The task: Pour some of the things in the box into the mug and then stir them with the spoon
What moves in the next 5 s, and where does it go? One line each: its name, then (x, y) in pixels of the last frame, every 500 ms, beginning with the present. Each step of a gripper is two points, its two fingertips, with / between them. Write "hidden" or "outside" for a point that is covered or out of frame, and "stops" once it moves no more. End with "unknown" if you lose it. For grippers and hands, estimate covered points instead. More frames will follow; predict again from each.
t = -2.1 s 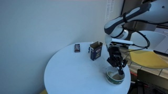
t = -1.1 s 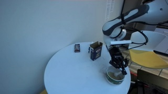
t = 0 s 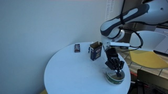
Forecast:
white plastic spoon: (114, 74) (115, 76) (116, 75) (113, 72) (113, 71) (113, 69) (113, 68) (113, 69) (113, 71) stops
gripper: (119, 77)/(119, 77) (122, 79)/(121, 79) (121, 78)/(121, 78) (118, 74)/(118, 74) (118, 74)/(118, 74) (120, 72)/(120, 72) (125, 69)/(124, 69) (123, 71)/(123, 71) (121, 73)/(120, 73) (118, 75)/(117, 75) (117, 75)/(116, 75)

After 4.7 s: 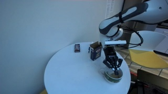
white plastic spoon: (113, 72) (112, 72) (112, 72) (112, 73) (113, 74) (114, 74) (112, 72) (111, 71) (111, 70) (111, 69) (111, 68)
gripper: (117, 75)/(116, 75) (117, 75)/(116, 75) (116, 76)/(115, 76) (116, 76)/(115, 76) (116, 76)/(116, 76) (115, 75)/(114, 76) (112, 71)/(111, 71) (109, 70)/(108, 70) (107, 69)/(107, 69) (107, 68)/(106, 68) (104, 67)/(103, 67)

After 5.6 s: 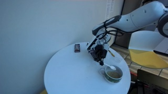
white plastic spoon: (109, 66) (107, 68) (111, 72) (115, 73) (115, 73) (114, 72) (113, 72) (114, 70) (116, 67) (114, 64) (107, 64)
blue pasta box: (94, 51) (93, 51) (93, 51) (95, 51) (95, 51) (96, 51) (97, 51) (97, 51) (97, 51) (97, 51) hidden
gripper: (102, 65)/(101, 66) (101, 66)/(101, 66) (110, 70)/(110, 70) (119, 72)/(118, 72) (119, 73)/(119, 73) (116, 73)/(115, 73) (117, 74)/(117, 74) (120, 74)/(120, 74) (124, 69)/(124, 69) (128, 64)/(127, 64) (115, 72)/(115, 72)

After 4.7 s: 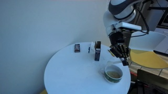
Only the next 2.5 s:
white plastic spoon: (114, 63) (103, 64) (93, 66) (88, 70) (87, 72) (87, 72)
gripper: (126, 66)/(125, 66) (109, 73)/(109, 73) (96, 72)/(96, 72) (91, 75)/(91, 75) (92, 76)/(89, 77) (95, 71)/(86, 73)

